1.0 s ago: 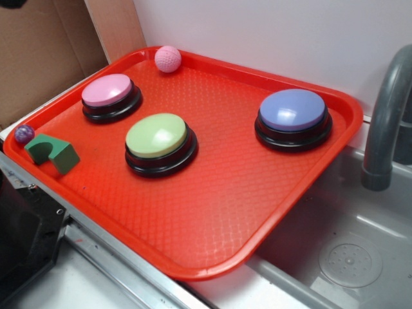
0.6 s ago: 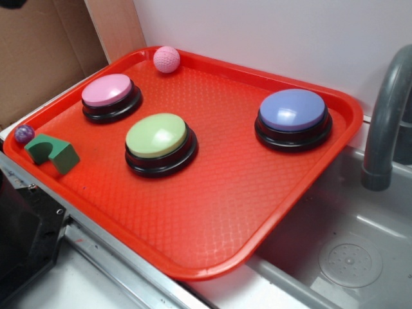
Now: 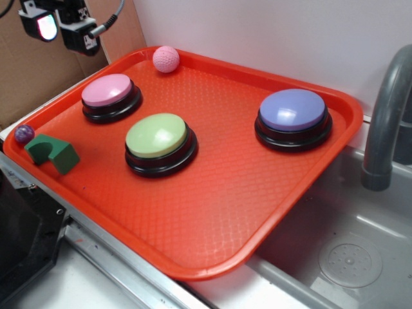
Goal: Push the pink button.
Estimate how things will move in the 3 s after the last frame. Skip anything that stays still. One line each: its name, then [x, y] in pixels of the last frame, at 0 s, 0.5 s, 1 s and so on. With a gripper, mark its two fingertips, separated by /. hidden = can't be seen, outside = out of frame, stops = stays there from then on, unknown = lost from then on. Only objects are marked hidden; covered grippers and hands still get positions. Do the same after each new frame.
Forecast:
robot gripper: [48, 40]/[82, 53] [56, 39]/[93, 53] [79, 79]/[111, 88] [78, 62]/[108, 72] [76, 45]/[104, 56] [67, 27]/[96, 40] [57, 9]/[88, 24]

